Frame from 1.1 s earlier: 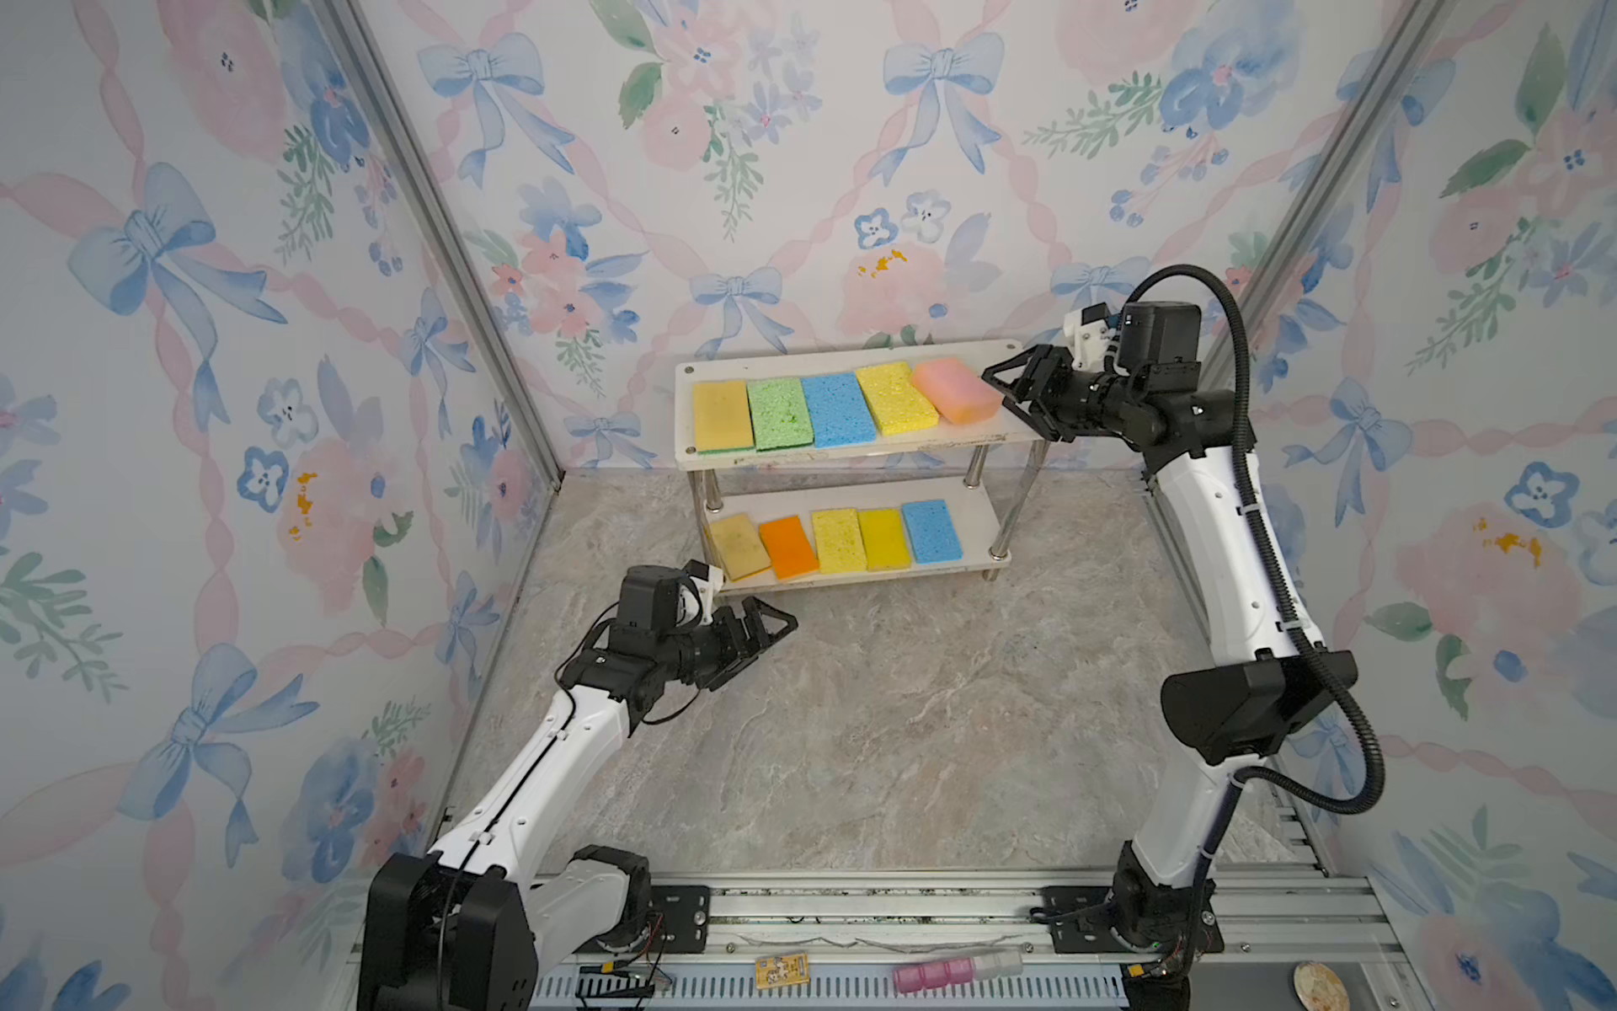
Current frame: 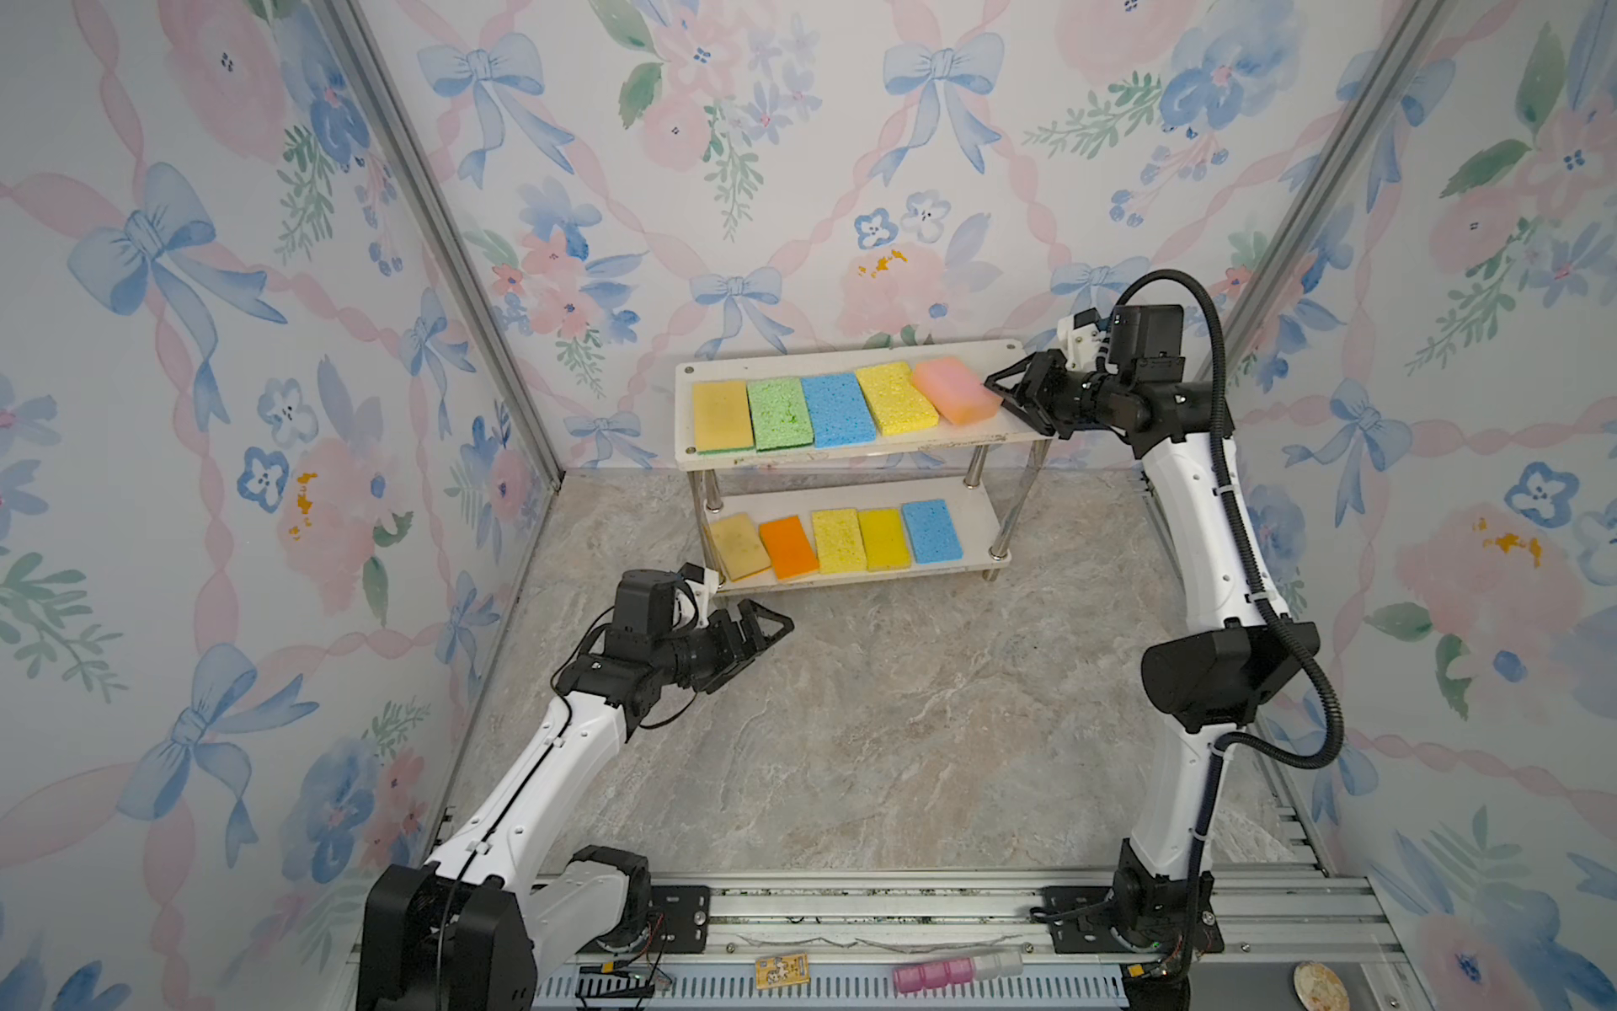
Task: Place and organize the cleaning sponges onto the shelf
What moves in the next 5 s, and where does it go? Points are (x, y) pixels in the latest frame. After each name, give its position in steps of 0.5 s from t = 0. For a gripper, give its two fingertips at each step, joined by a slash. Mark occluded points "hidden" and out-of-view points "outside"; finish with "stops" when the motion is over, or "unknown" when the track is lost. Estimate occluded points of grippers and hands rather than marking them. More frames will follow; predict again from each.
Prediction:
robot's left gripper: (753, 656)/(791, 624) (751, 661)/(789, 628) (751, 661)/(789, 629) (751, 661)/(789, 629) (751, 661)/(789, 629) (751, 660)/(789, 628) (749, 659)/(787, 628) (728, 640)/(769, 612) (670, 638)/(723, 615) (593, 651)/(660, 624) (585, 627)/(654, 606)
robot's right gripper: (986, 381)/(1000, 398) (986, 391)/(990, 396) (1000, 390)/(1001, 392) (993, 375)/(1009, 393) (977, 377)/(993, 396) (965, 381)/(982, 400) (972, 383)/(991, 403) (1065, 399)/(1088, 423) (1090, 503)/(1138, 530) (1034, 590)/(1088, 586) (1029, 592)/(1083, 586)

